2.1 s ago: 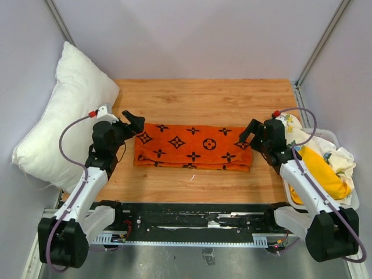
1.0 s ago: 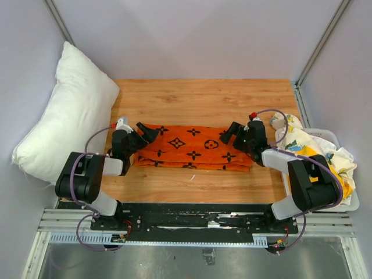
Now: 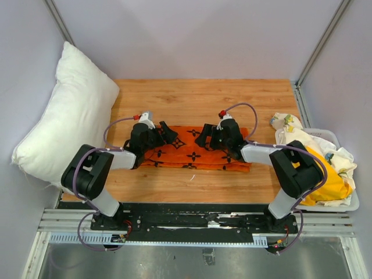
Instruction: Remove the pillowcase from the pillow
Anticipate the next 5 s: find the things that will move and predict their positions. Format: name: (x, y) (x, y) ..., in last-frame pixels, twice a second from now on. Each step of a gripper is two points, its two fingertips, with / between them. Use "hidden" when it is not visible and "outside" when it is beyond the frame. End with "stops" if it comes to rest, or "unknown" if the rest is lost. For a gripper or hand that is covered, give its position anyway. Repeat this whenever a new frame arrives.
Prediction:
orange patterned pillowcase: (193, 147) (193, 147) (193, 147) (193, 147) (193, 147) (193, 147) (190, 147) (181, 145) (173, 141) (180, 139) (190, 139)
robot's left gripper: (163, 136)/(177, 133) (144, 136)/(155, 129) (126, 135)/(141, 127) (129, 154)/(142, 146) (136, 153)/(146, 146) (142, 154)/(149, 149) (145, 151)/(146, 150) (126, 138)/(127, 137) (130, 125)/(132, 125) (146, 116)/(148, 116) (177, 124)/(178, 125)
robot's right gripper: (196, 141)/(211, 142) (215, 137)/(229, 142) (217, 135)/(233, 139) (218, 141)/(233, 145) (218, 142)/(233, 145) (218, 142)/(232, 146) (217, 143)/(232, 146) (218, 141)/(233, 145) (219, 143)/(235, 146) stops

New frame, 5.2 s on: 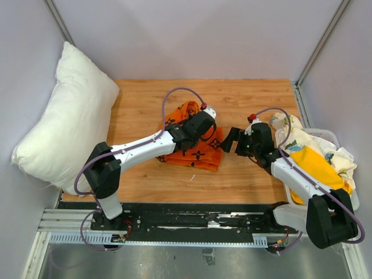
orange patterned pillowcase: (193, 139) (197, 143) (197, 145) (198, 146) (198, 147) (198, 147) (198, 147) (199, 147) (203, 148) stops
robot's left gripper: (186, 129)/(187, 130) (195, 135)/(196, 136) (202, 138)/(203, 139) (204, 150)/(205, 151) (208, 147)/(218, 153) (193, 131)/(208, 140) (168, 125)/(180, 126) (181, 135)/(181, 135) (186, 160)/(186, 160) (189, 131)/(192, 132) (192, 119)/(192, 119)
robot's right gripper: (220, 145)/(236, 148) (221, 156)/(229, 157) (221, 158)/(223, 158) (220, 157)/(222, 158) (222, 157)/(225, 158) (225, 154)/(238, 157) (222, 143)/(240, 145) (198, 129)/(199, 129) (221, 143)/(222, 143) (220, 133)/(223, 133) (209, 123)/(209, 123)

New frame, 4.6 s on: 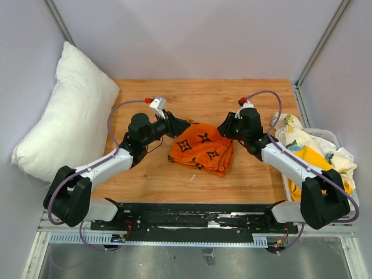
orange patterned pillowcase: (203, 148) (203, 148) (203, 148) (203, 148) (202, 148) (202, 149) (202, 149) (202, 149) (204, 148) (199, 146) (192, 144)
robot's left gripper: (187, 123)/(190, 124) (193, 121)/(193, 121) (190, 130)/(190, 130) (184, 116)/(186, 117) (190, 150)/(191, 150) (180, 131)/(189, 132) (178, 156)/(178, 156) (185, 177)/(185, 177) (191, 165)/(191, 165) (176, 149)/(176, 149) (147, 125)/(147, 125)
robot's right gripper: (218, 128)/(222, 129) (206, 125)/(207, 125) (217, 141)/(217, 142) (214, 136)/(215, 136) (214, 162)/(214, 162) (219, 141)/(231, 142) (227, 124)/(237, 128) (228, 127)/(229, 127) (225, 138)/(226, 138) (215, 149)/(215, 149) (217, 149)/(217, 149)

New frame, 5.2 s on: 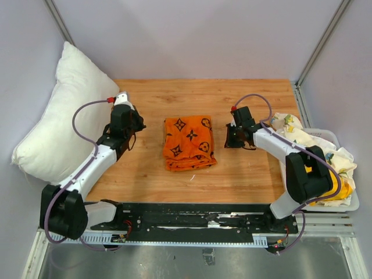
orange patterned pillowcase: (189, 144) (188, 143) (184, 143) (181, 142) (181, 142) (178, 143) (162, 146) (131, 158) (128, 159) stops
robot's left gripper: (142, 118)/(142, 118) (143, 116)/(145, 116) (144, 117)/(146, 117) (144, 117)/(146, 117) (146, 117)/(149, 117) (141, 118)/(157, 116) (140, 118)/(157, 116) (138, 119)/(156, 117) (138, 117)/(156, 115) (140, 104)/(158, 102) (130, 102)/(149, 99)
robot's right gripper: (225, 146)/(226, 147) (219, 145)/(224, 145) (205, 149)/(214, 147) (210, 150)/(219, 148) (214, 144)/(224, 143) (203, 141)/(212, 139) (183, 137)/(193, 135) (152, 153)/(161, 150) (159, 160)/(174, 156) (214, 117)/(230, 119) (225, 121)/(243, 124)

